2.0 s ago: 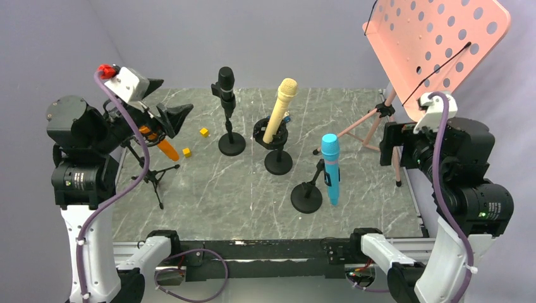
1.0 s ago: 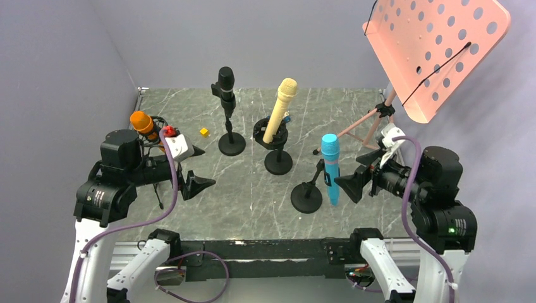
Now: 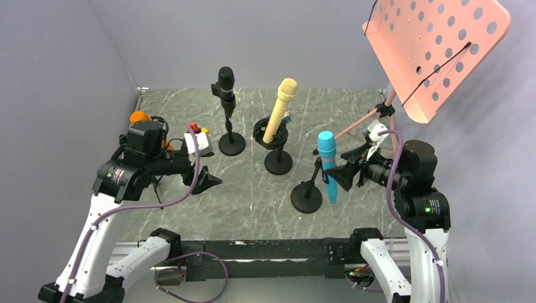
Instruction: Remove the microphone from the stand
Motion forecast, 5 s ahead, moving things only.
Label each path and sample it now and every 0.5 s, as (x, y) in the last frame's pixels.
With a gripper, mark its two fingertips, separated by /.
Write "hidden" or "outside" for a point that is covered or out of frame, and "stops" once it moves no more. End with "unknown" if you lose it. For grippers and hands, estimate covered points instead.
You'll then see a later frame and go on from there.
blue microphone: (328, 165) (330, 168) (336, 169) (315, 167) (280, 164) (263, 161) (272, 157) (273, 155) (274, 153) (313, 109) (336, 138)
black round-base microphone stand with clip: (311, 189) (311, 190) (312, 191) (299, 195) (275, 195) (261, 187) stops
robot's left gripper: (214, 155)/(222, 181) (222, 155)/(228, 181) (225, 153)/(231, 178) (230, 140)/(234, 167) (223, 146)/(226, 176) (230, 158)/(235, 185) (250, 155)/(254, 180) (263, 156)/(266, 175) (268, 160)/(268, 163) stops
robot's right gripper: (327, 168)/(341, 155) (323, 176)/(340, 161) (321, 168)/(332, 157) (314, 173)/(319, 163) (275, 177)/(275, 164) (254, 178)/(252, 163) (251, 169)/(251, 142) (256, 170)/(260, 145) (261, 159)/(264, 147) (293, 118)/(299, 105) (326, 152)/(334, 141)

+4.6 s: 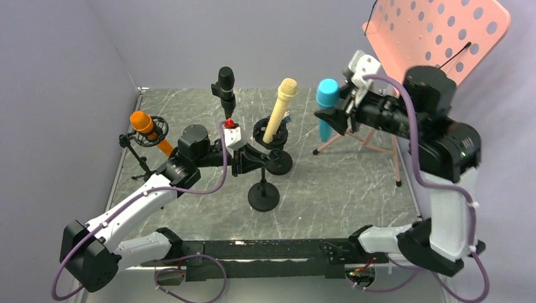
blue microphone: (327, 109) (338, 146) (350, 184) (357, 208) stops
robot's left gripper: (267, 159)/(268, 163) (265, 162)/(265, 166) (261, 160)/(263, 176) (256, 162)/(258, 181) (244, 167)/(249, 187) (246, 168)/(252, 186) (235, 167)/(241, 186) (250, 189)/(252, 209) (265, 161)/(270, 170) (267, 176)/(267, 177) (269, 179)/(269, 181)
robot's right gripper: (315, 112)/(323, 98) (326, 163)/(333, 153) (343, 197)/(350, 189) (343, 205)/(355, 191) (327, 175)/(342, 151) (289, 170)/(293, 141) (267, 172)/(272, 146) (270, 166)/(278, 151) (271, 164)/(280, 151) (269, 173)/(278, 148) (271, 189)/(273, 163)

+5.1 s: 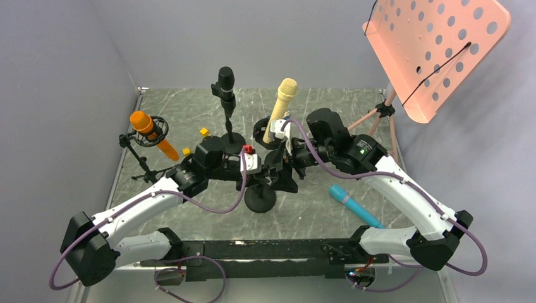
robot's left gripper: (269, 178)/(269, 180) (250, 168)/(255, 188) (254, 180)/(255, 185) (252, 177)/(254, 183) (248, 174)/(248, 174) (244, 172)/(250, 187) (251, 171)/(253, 179) (251, 175)/(253, 179) (250, 184)/(253, 191) (247, 173)/(252, 188) (250, 184)/(251, 185)
robot's right gripper: (269, 187)/(272, 163) (267, 169)/(272, 161) (266, 166)/(271, 158) (265, 164)/(271, 157) (265, 166)/(271, 158) (266, 168)/(271, 160) (267, 169)/(271, 161) (267, 169)/(271, 161) (268, 173)/(272, 165) stops

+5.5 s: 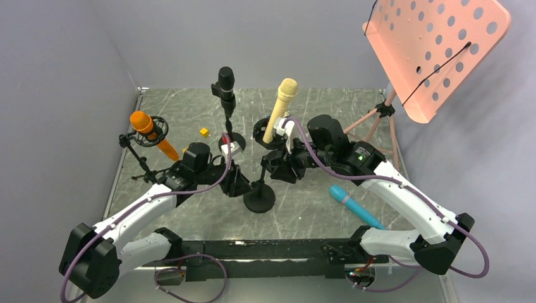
robot's left gripper: (249, 182)/(253, 190) (255, 185)/(255, 185) (259, 187)/(260, 185) (244, 180)/(250, 197) (245, 172)/(248, 190) (254, 177)/(254, 182) (257, 180)/(257, 180) (250, 175)/(255, 184) (251, 183)/(250, 199) (255, 174)/(254, 187) (253, 178)/(253, 179)
robot's right gripper: (271, 175)/(275, 166) (272, 175)/(276, 166) (277, 186)/(278, 175) (274, 187)/(276, 176) (274, 178)/(277, 169) stops

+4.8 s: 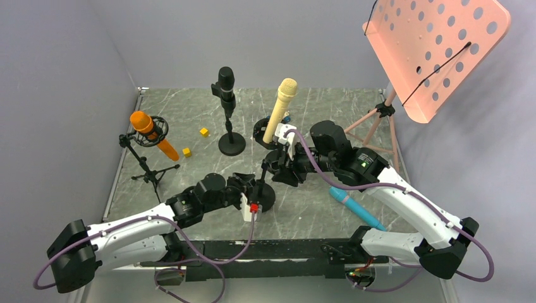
robot's left gripper: (254, 176)/(254, 185) (251, 180)/(251, 180) (250, 182)/(254, 189) (251, 166)/(254, 193) (259, 169)/(259, 191) (256, 177)/(256, 185) (258, 183)/(258, 185) (251, 172)/(255, 190) (258, 151)/(264, 171) (255, 158)/(260, 179) (224, 166)/(231, 194)
robot's right gripper: (273, 177)/(276, 167) (274, 175)/(277, 165) (277, 179)/(280, 170) (278, 179)/(280, 170) (278, 179)/(280, 169) (277, 179)/(280, 169) (278, 177)/(281, 167) (271, 177)/(276, 158) (267, 166)/(269, 160) (267, 173)/(268, 169) (266, 182)/(268, 172)

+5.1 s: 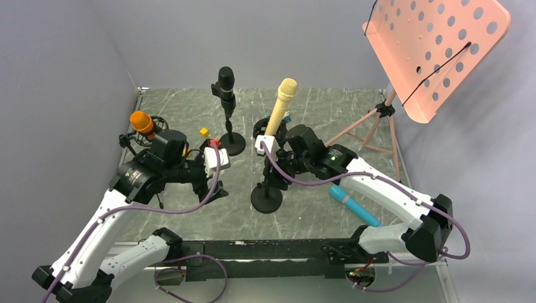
black round-base microphone stand with clip: (267, 189) (267, 192) (278, 188) (307, 175) (332, 165) stops
cream microphone: (280, 110) (280, 110) (280, 110) (280, 110) (280, 110) (280, 110) (280, 110) (280, 110) (280, 110) (279, 108) (281, 92)
robot's left gripper: (222, 165)/(228, 193) (212, 157)/(220, 186) (205, 146)/(216, 173) (200, 138)/(214, 165) (197, 136)/(212, 162) (197, 142)/(212, 166) (197, 143)/(212, 167) (205, 141)/(217, 163) (250, 110)/(258, 135) (270, 110)/(276, 129) (272, 114)/(277, 126)
robot's right gripper: (266, 184)/(269, 171) (263, 193)/(265, 172) (268, 189)/(270, 181) (307, 173)/(311, 164) (328, 154)/(336, 150) (327, 153)/(335, 149) (314, 137)/(334, 122) (287, 127)/(300, 111) (279, 123)/(289, 109) (271, 121)/(280, 111) (273, 105)/(277, 101)

